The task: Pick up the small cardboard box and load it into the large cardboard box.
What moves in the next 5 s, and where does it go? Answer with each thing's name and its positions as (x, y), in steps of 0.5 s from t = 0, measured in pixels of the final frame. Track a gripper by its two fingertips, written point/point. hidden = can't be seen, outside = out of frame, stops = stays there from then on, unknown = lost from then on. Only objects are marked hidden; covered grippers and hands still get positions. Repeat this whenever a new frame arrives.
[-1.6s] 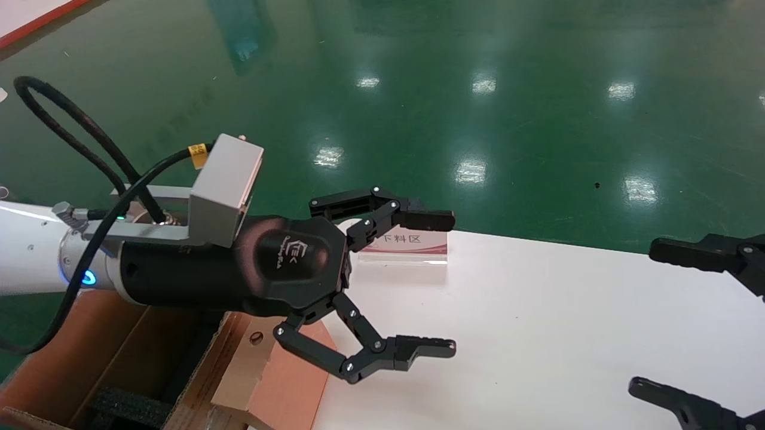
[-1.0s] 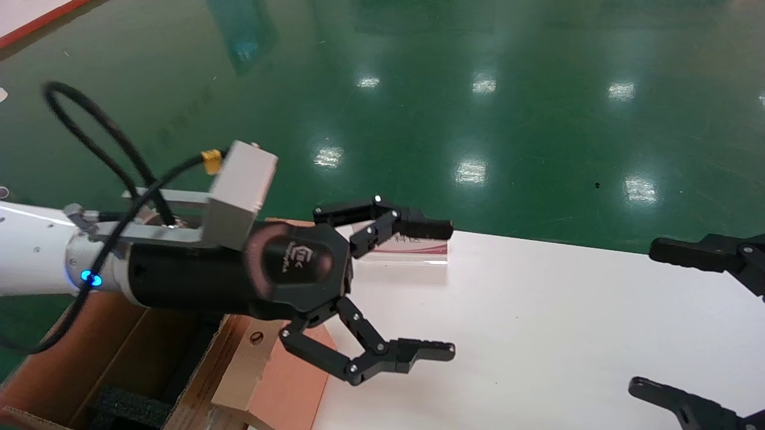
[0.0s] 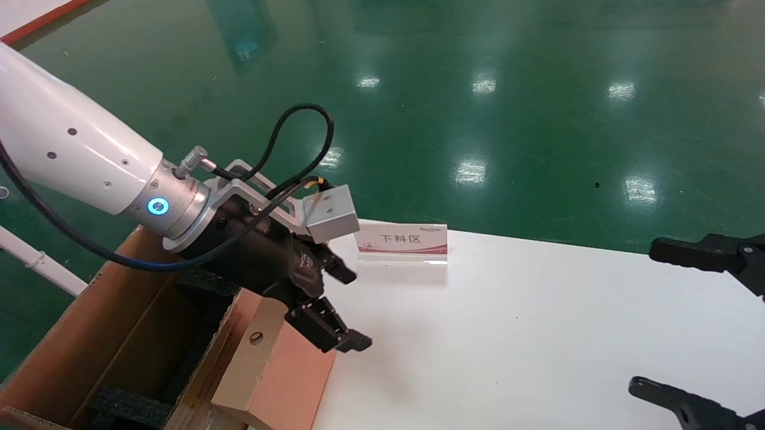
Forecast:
small cardboard box: (276, 361) (276, 361) (276, 361) (276, 361) (276, 361) (276, 361) (274, 363) (275, 347) (283, 300) (233, 141) (166, 217)
robot's left gripper: (367, 341)/(362, 285) (322, 342)/(312, 290) (274, 344)/(258, 294) (281, 348)/(262, 301) (282, 368)/(265, 321) (282, 372)/(265, 325) (282, 369)/(266, 327) (281, 360)/(272, 334) (291, 275)/(285, 262) (233, 152)/(225, 140) (141, 202)/(134, 189)
robot's right gripper: (638, 392)/(651, 247) (638, 392)/(651, 247) (638, 392)/(651, 247) (638, 392)/(651, 247) (638, 392)/(651, 247) (638, 391)/(651, 247) (632, 382)/(646, 251) (617, 351)/(627, 268) (611, 320)/(615, 291) (611, 308)/(612, 301) (611, 308)/(612, 301)

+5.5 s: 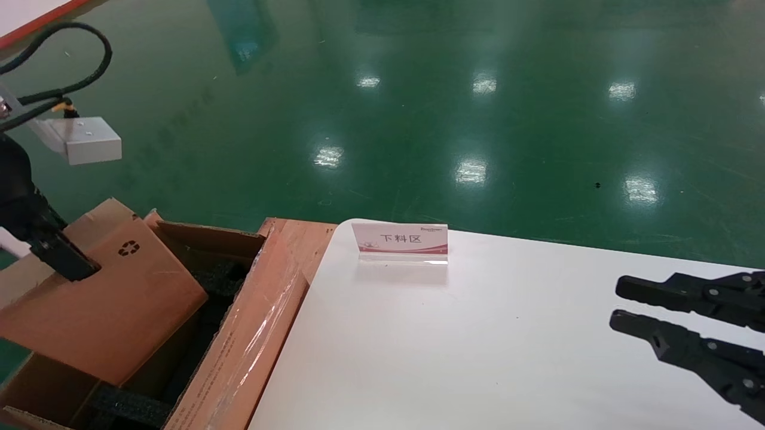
small cardboard box: (98, 294) (103, 307) (103, 317) (93, 321) (91, 317) (100, 305) (104, 322) (107, 330) (111, 333) (114, 335) (134, 344)
robot's left gripper: (110, 268)/(104, 256) (115, 289)/(108, 279) (115, 300)/(108, 292) (107, 302)/(99, 294) (108, 293)/(101, 287) (110, 286)/(103, 280) (108, 302)/(101, 296) (111, 313)/(105, 307) (113, 315)/(103, 306) (117, 318)/(96, 299) (140, 286)/(113, 258)
robot's right gripper: (611, 315)/(613, 295) (614, 341)/(622, 275) (629, 377)/(642, 254) (638, 391)/(651, 248) stops

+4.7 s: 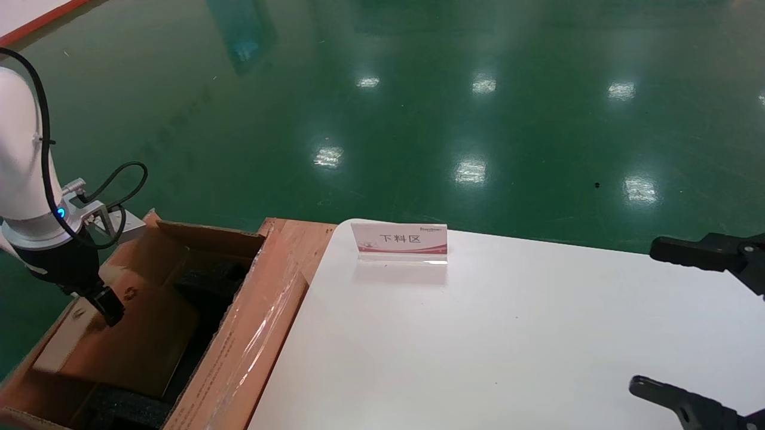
small cardboard box: (116, 336) (146, 350) (170, 361) stops
robot's left gripper: (123, 311)/(98, 288) (161, 266)/(136, 235) (225, 231)/(204, 195) (300, 254)/(285, 215) (394, 298)/(385, 250) (461, 332)/(455, 265) (469, 348)/(469, 252) (448, 352)/(451, 242) stops

